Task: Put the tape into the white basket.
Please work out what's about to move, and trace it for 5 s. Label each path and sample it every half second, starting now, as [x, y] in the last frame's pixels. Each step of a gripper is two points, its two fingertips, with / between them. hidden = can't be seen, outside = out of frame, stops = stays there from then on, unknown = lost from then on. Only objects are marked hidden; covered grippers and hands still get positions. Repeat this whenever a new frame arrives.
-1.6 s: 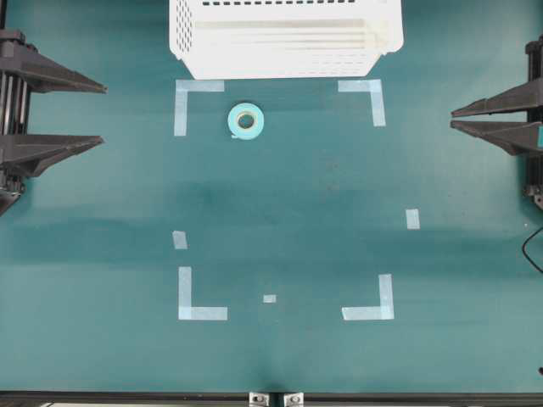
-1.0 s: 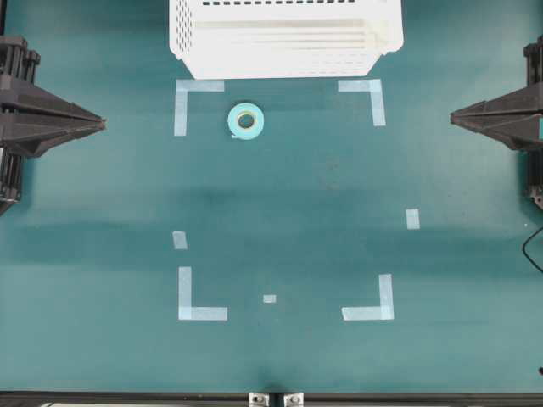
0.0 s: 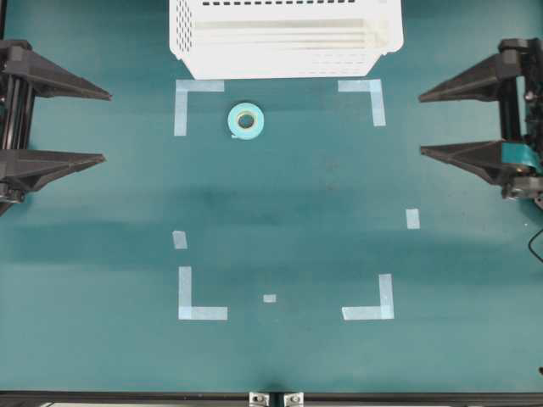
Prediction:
robot's left gripper: [104, 93]/[95, 162] [105, 101]/[97, 168] [101, 107]/[93, 172] [96, 109]/[88, 173] [93, 112]/[85, 174] [93, 112]/[85, 175] [93, 113]/[85, 175] [93, 109]/[87, 170] [93, 99]/[90, 159] [94, 98]/[91, 157] [93, 93]/[92, 152]
robot's right gripper: [433, 160]/[428, 100] [384, 176]/[381, 119] [340, 214]/[335, 156] [290, 219]/[290, 163] [257, 198]/[265, 146] [224, 178]/[246, 134] [246, 120]/[288, 90] [248, 118]/[294, 100] [230, 101]/[279, 90] [229, 107]/[285, 101] [232, 105]/[288, 103]

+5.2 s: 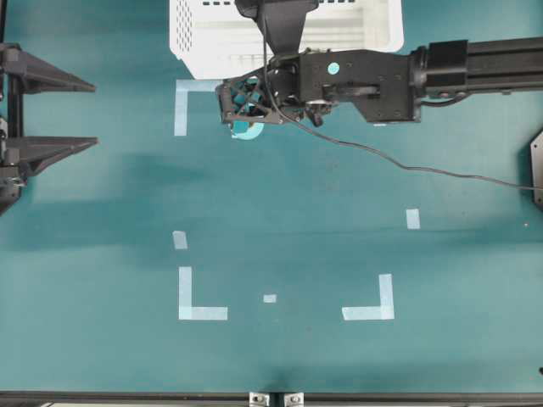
teal tape roll: [246, 121] [246, 121] [246, 121] [246, 121] [246, 121] [246, 121] [246, 121] [243, 118] [234, 111] [224, 99] [227, 69]
robot's left gripper: [92, 86]/[93, 144] [92, 85]/[94, 143] [91, 85]/[94, 143] [82, 85]/[84, 143] [82, 85]/[84, 143] [82, 86]/[84, 144] [82, 86]/[84, 144] [82, 87]/[84, 144] [82, 83]/[84, 141] stops
robot's right gripper: [233, 102]/[288, 101] [223, 104]/[278, 104] [223, 108]/[277, 108] [223, 112]/[275, 112] [218, 115]/[270, 114] [219, 116]/[270, 115] [219, 117]/[270, 117] [227, 116]/[263, 117] [217, 105]/[255, 106] [202, 88]/[242, 90] [202, 74]/[246, 75]

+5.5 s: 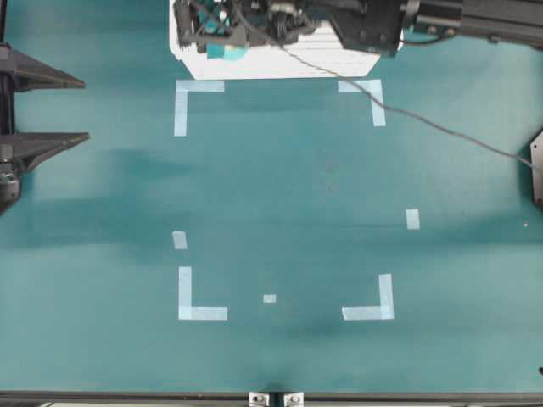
teal tape roll: [231, 41] [257, 5] [255, 4] [260, 41] [261, 52] stops
robot's left gripper: [81, 80]/[85, 137] [81, 80]/[85, 137] [81, 80]/[85, 137] [81, 80]/[85, 137] [81, 78]/[85, 134] [80, 75]/[86, 131] [80, 77]/[86, 130] [78, 76]/[83, 127] [71, 72]/[75, 125] [72, 76]/[77, 128] [73, 79]/[78, 130]
robot's right gripper: [206, 27]/[250, 30] outside outside outside [220, 7]/outside [213, 19]/outside [217, 50]/[277, 15] [237, 94]/[291, 43] [280, 116]/[324, 62] [312, 146]/[335, 86] [370, 161]/[374, 93]

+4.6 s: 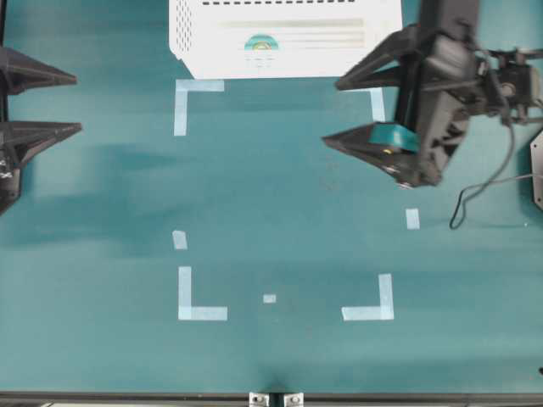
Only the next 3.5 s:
robot's left gripper: [72, 76]/[77, 128] [73, 79]/[78, 130] [74, 78]/[78, 130] [75, 82]/[79, 133] [75, 83]/[80, 133] [75, 84]/[80, 134] [76, 85]/[80, 135] [77, 90]/[82, 139]
robot's right gripper: [326, 148]/[345, 87] [389, 166]/[389, 98] [436, 183]/[429, 113] [470, 171]/[465, 103] [477, 172]/[473, 105] [481, 154]/[484, 90] [479, 164]/[480, 103] [477, 169]/[479, 110]

